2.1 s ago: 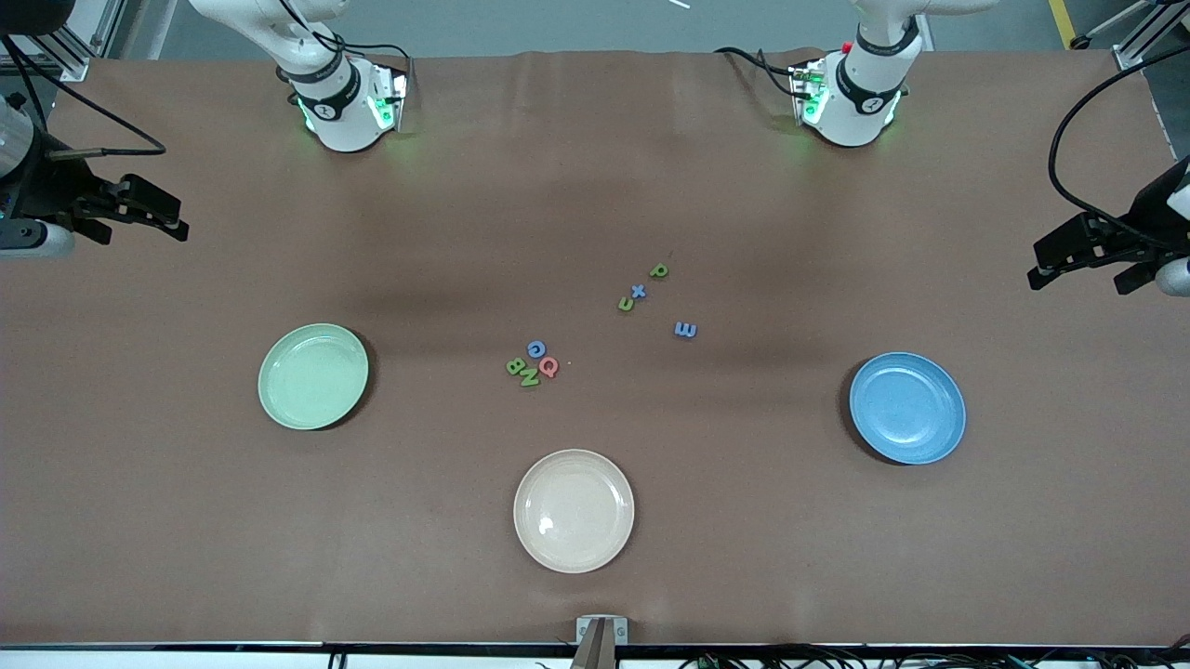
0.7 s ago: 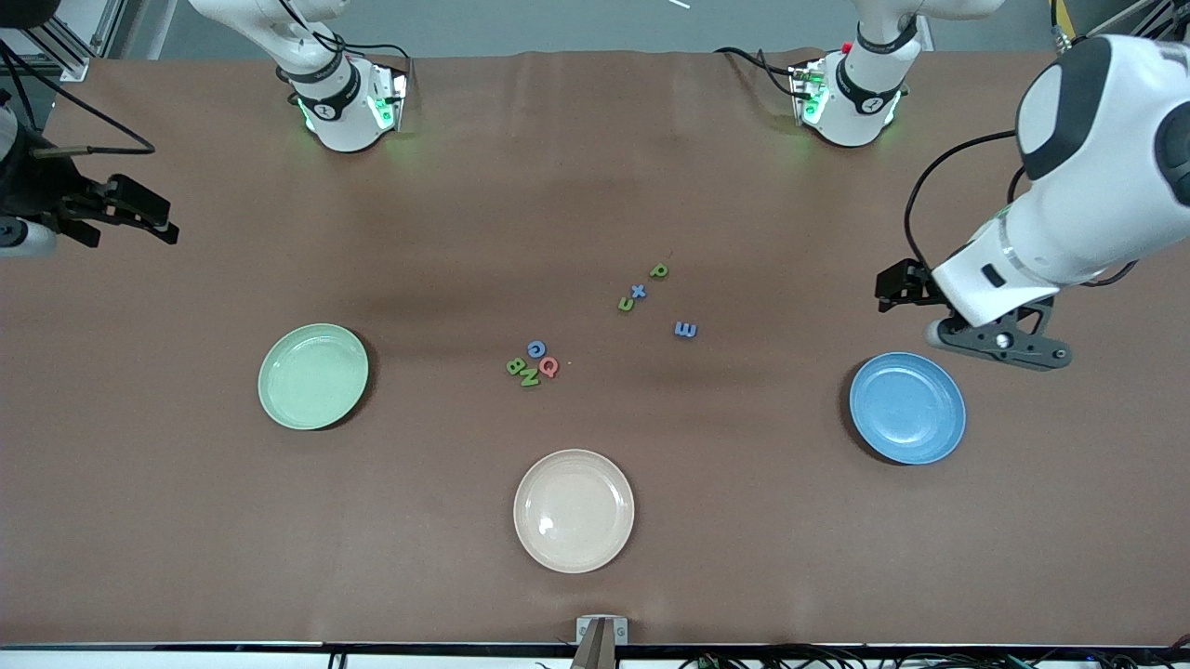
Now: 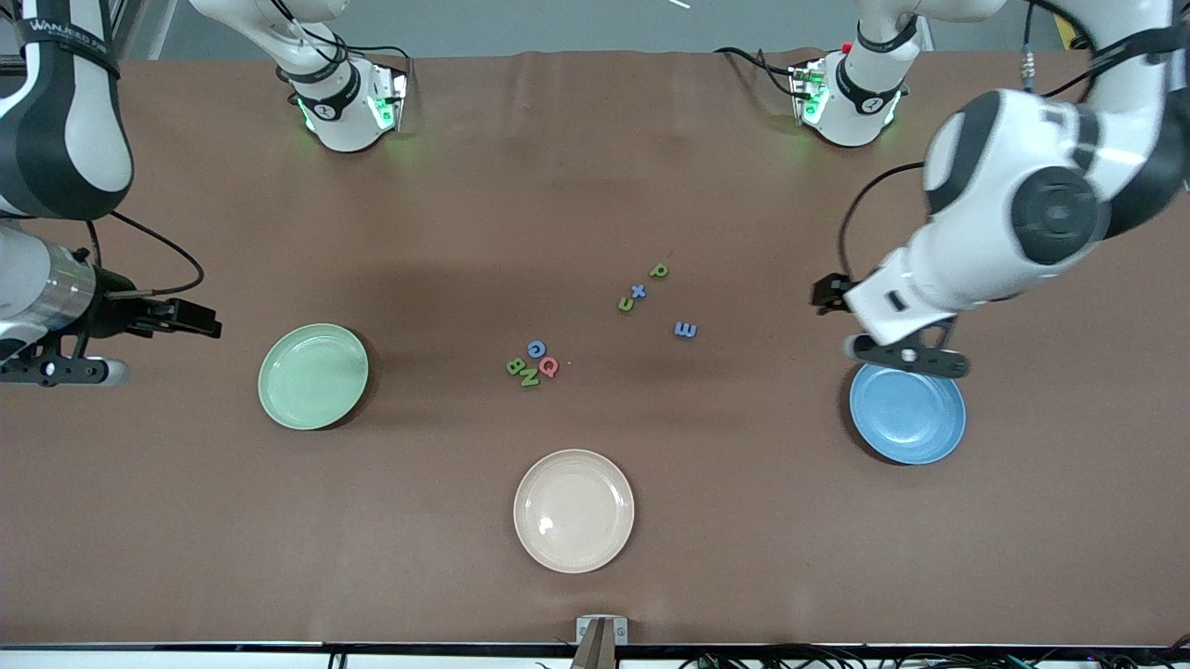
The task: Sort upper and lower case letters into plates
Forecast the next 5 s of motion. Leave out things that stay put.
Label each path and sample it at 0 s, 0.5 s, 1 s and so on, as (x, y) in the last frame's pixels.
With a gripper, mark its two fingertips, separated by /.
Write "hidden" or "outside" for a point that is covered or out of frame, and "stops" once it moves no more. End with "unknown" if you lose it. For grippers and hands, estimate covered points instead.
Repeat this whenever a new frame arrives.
robot's left gripper: (821, 310)/(881, 322) (687, 332)/(740, 343) (662, 326)/(710, 338) (660, 327)/(705, 339) (662, 326)/(705, 336) (666, 327)/(696, 334) (671, 329)/(691, 334) (691, 330)/(711, 334) (829, 349)/(852, 358) (914, 363)/(936, 375) (916, 381)/(937, 393)
robot's right gripper: (156, 331)/(218, 332) (300, 350)/(349, 375) (424, 356)/(463, 389) (458, 352)/(495, 380) (479, 348)/(513, 373) (484, 353)/(513, 376) (492, 349)/(519, 371) (495, 351)/(518, 370) (498, 350)/(519, 369) (505, 355)/(515, 364) (446, 362)/(457, 370)

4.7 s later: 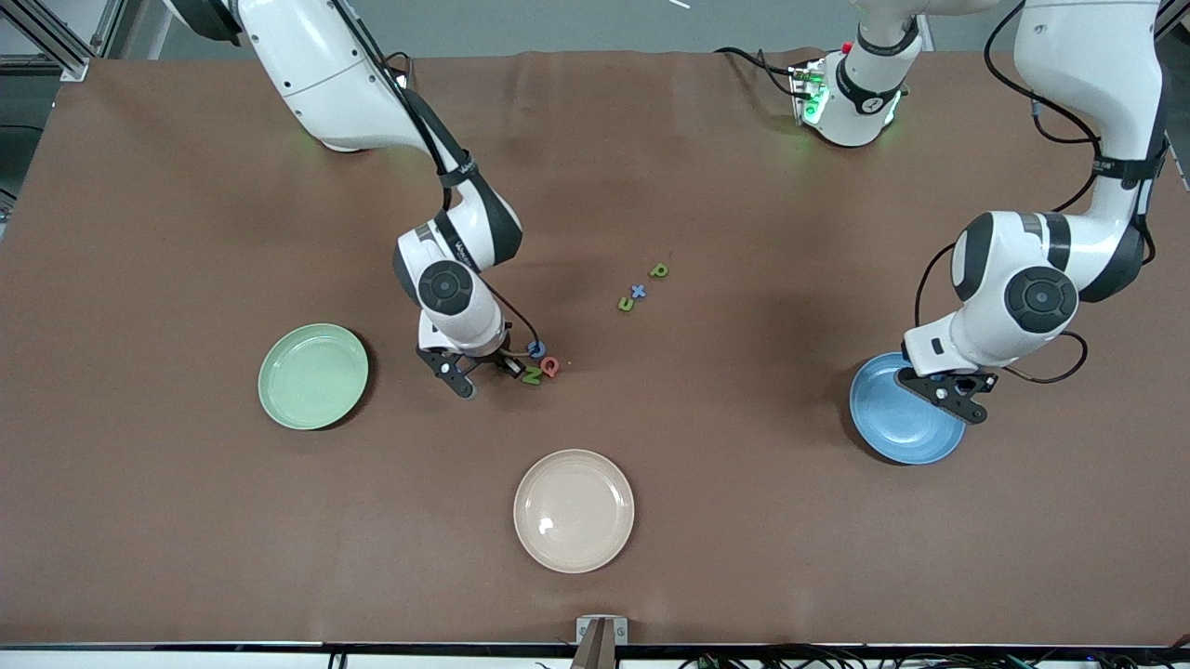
robot's left gripper: (916, 370)/(938, 382) (913, 383)/(934, 395) (914, 387)/(935, 399) (909, 389)/(928, 400) (902, 386)/(939, 408) (871, 370)/(921, 396) (764, 303)/(821, 314) (693, 277)/(747, 273) (652, 271)/(701, 263) (646, 286)/(691, 277) (640, 283)/(685, 274)
robot's right gripper: (499, 357)/(509, 366) (411, 364)/(423, 371) (315, 358)/(329, 362) (312, 352)/(325, 355) (314, 352)/(326, 355) (302, 354)/(336, 362) (362, 347)/(406, 366) (458, 341)/(495, 367) (487, 334)/(522, 362) (492, 331)/(526, 360) (499, 331)/(531, 362)

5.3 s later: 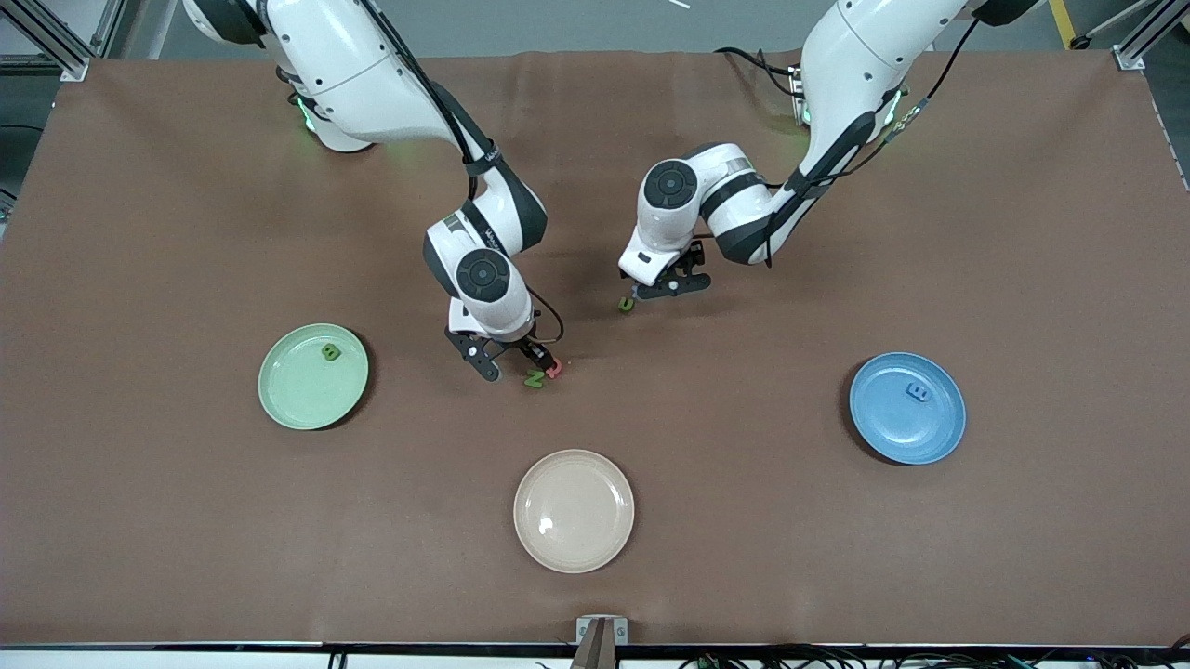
robot's left gripper: (637, 277)/(681, 269) (639, 275)/(679, 268) (643, 275)/(677, 269) (645, 275)/(671, 270) (649, 274)/(667, 271) (653, 280)/(671, 277) (699, 286)/(720, 283) (853, 309)/(876, 314) (930, 372)/(952, 381) (909, 407)/(930, 417) (905, 430)/(925, 440)
robot's right gripper: (510, 328)/(541, 360) (515, 329)/(543, 358) (523, 331)/(545, 354) (529, 337)/(540, 349) (478, 352)/(491, 364) (357, 367)/(374, 375) (269, 383)/(286, 388) (284, 380)/(300, 384) (283, 373)/(301, 379) (297, 367)/(340, 384) (431, 354)/(466, 386)

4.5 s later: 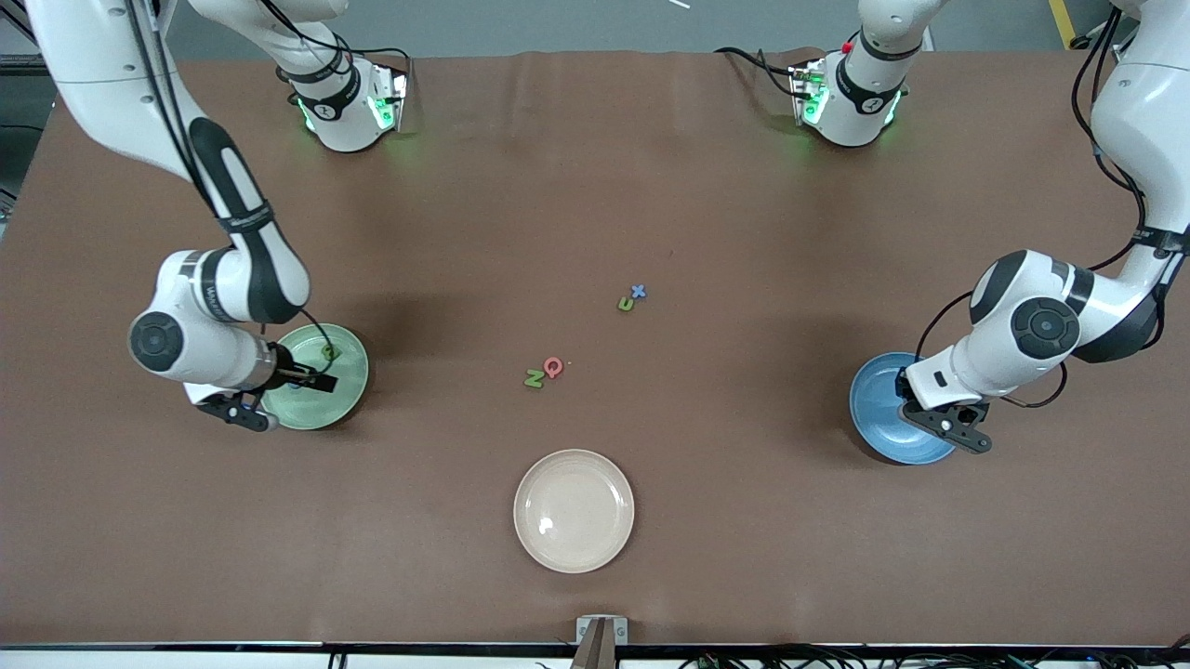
green letter N: (534, 379) (534, 379) (534, 379) (534, 379) (534, 379) hidden hidden hidden (346, 372) stops
robot's left gripper: (909, 406)/(929, 415) (907, 429)/(928, 438) (902, 439)/(925, 450) (877, 417)/(930, 437) (791, 345)/(853, 345) (688, 296)/(742, 287) (653, 286)/(700, 279) (625, 283)/(670, 276) (623, 295)/(668, 287) stops
robot's right gripper: (291, 368)/(334, 383) (423, 354)/(460, 385) (478, 364)/(499, 405) (518, 366)/(531, 409) (525, 368)/(536, 404) (533, 371)/(541, 397) (520, 377)/(527, 397) (418, 384)/(430, 402) (337, 375)/(353, 389) (336, 368)/(352, 380) (327, 365)/(346, 380)

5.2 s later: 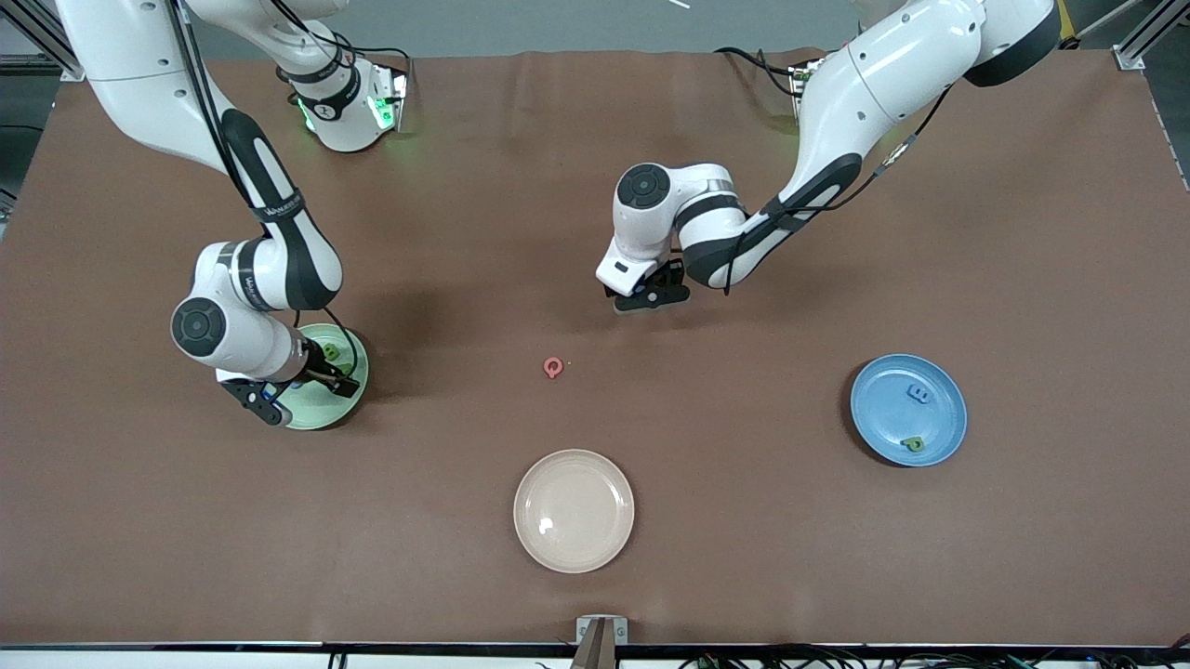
robot's right gripper: (322, 362)/(352, 385) (385, 356)/(418, 390) (474, 348)/(501, 387) (516, 351)/(541, 390) (531, 354)/(563, 383) (541, 357)/(565, 377) (536, 366)/(550, 377) (429, 384)/(447, 394) (323, 393)/(342, 398) (303, 389)/(320, 392) (307, 385)/(325, 389)

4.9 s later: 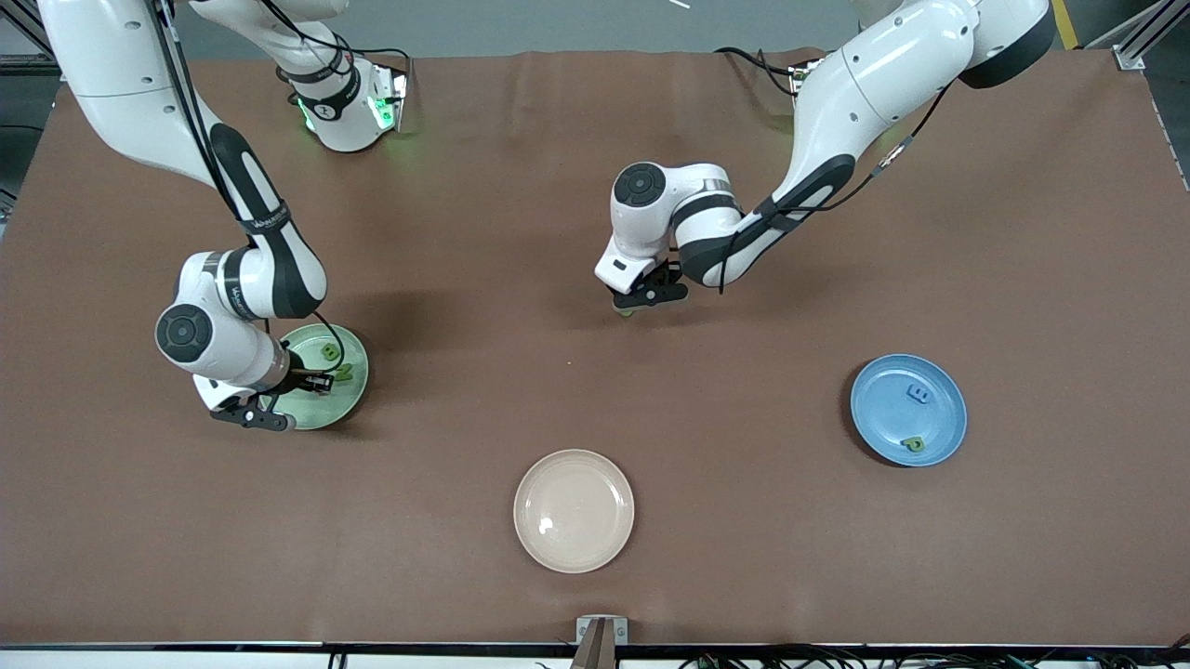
robot's left gripper: (635, 297)/(651, 294) (637, 297)/(650, 294) (658, 297)/(671, 295) (788, 309)/(804, 312) (922, 340)/(937, 346) (938, 383)/(953, 391) (921, 418)/(936, 426) (908, 433)/(922, 440) (891, 421)/(931, 440) (856, 381)/(912, 395) (726, 330)/(783, 326)
robot's right gripper: (307, 386)/(325, 389) (296, 384)/(329, 390) (259, 381)/(309, 387) (174, 360)/(233, 364) (110, 328)/(178, 332) (86, 332)/(157, 336) (94, 320)/(163, 323) (94, 288)/(165, 289) (96, 268)/(166, 270) (88, 261)/(159, 263) (84, 236)/(156, 239)

